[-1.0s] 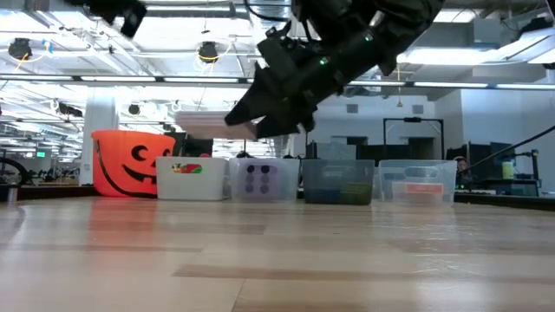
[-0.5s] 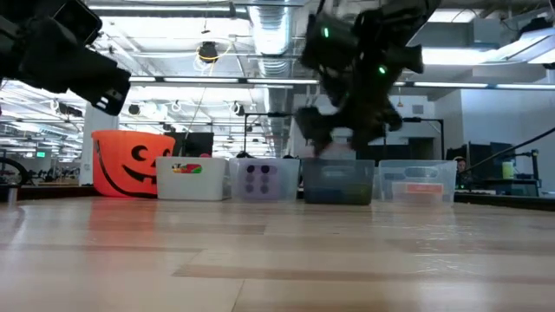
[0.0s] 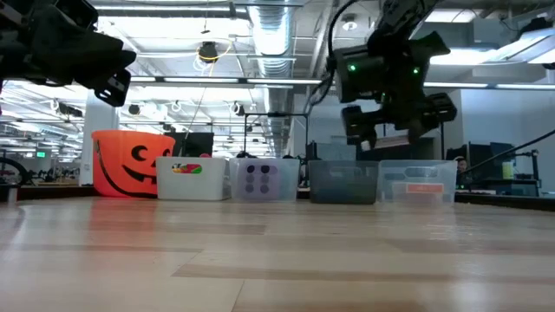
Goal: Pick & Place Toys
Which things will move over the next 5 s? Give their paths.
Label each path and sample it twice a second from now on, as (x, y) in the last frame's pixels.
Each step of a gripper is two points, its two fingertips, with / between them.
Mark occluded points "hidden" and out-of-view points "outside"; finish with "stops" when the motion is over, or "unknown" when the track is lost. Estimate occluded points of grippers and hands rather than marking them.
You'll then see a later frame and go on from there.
flat pink box: (388, 141) (404, 148) (404, 161) (401, 177) (400, 183) stops
robot's left gripper: (134, 57)/(124, 49) (134, 59)/(124, 50) (134, 59)/(123, 50) (152, 9)/outside (158, 22)/(155, 12) (160, 30)/(157, 19) (161, 36)/(157, 26) (160, 56)/(155, 48) (146, 110)/(140, 102) (139, 130)/(134, 124) (140, 130)/(134, 124)
robot's right gripper: (370, 146)/(402, 142) (393, 157)/(423, 147) (386, 157)/(423, 144) (362, 67)/(386, 60) outside (497, 29)/(480, 69) (500, 48)/(461, 92) (447, 54)/(417, 94) (421, 56)/(405, 92) stops

